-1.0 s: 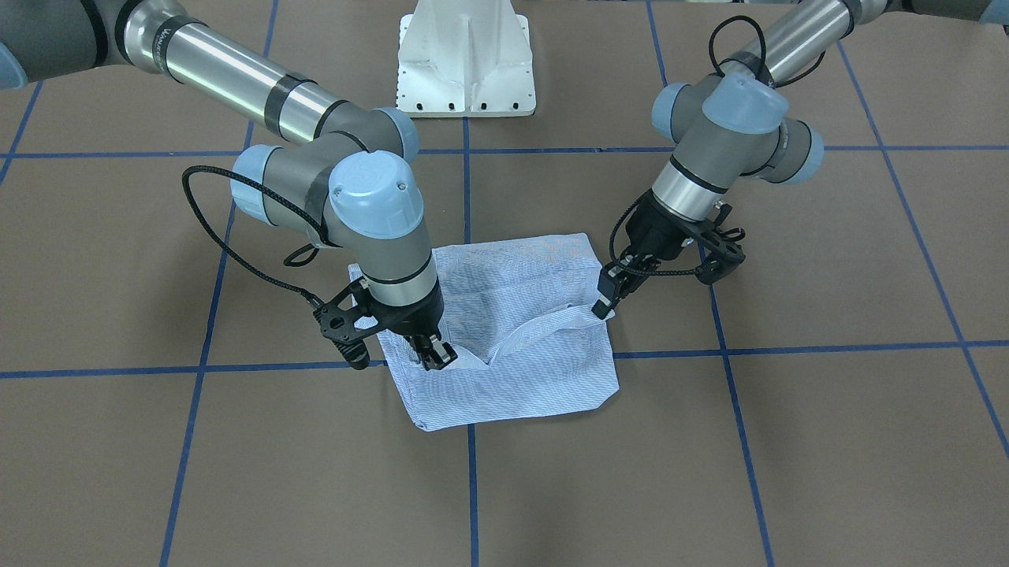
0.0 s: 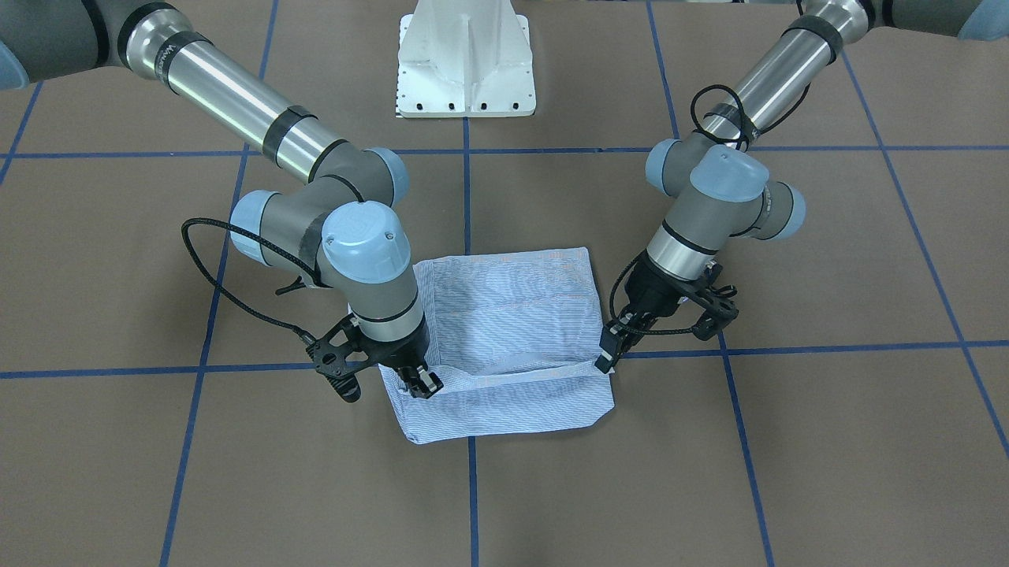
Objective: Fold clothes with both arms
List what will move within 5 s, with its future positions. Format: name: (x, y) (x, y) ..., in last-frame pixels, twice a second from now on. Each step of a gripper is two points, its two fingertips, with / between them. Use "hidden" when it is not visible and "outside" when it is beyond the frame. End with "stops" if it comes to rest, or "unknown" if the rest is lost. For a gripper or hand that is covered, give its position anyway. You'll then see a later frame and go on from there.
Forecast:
robot's left gripper: (603, 367)/(600, 369) (620, 381)/(606, 390) (658, 397)/(639, 408) (745, 379)/(716, 378) (896, 338)/(861, 326) outside/(970, 294) outside outside outside outside outside
robot's right gripper: (418, 393)/(416, 391) (419, 413)/(401, 391) (420, 435)/(383, 392) (331, 449)/(285, 413) (133, 432)/(72, 417) outside outside outside outside outside outside

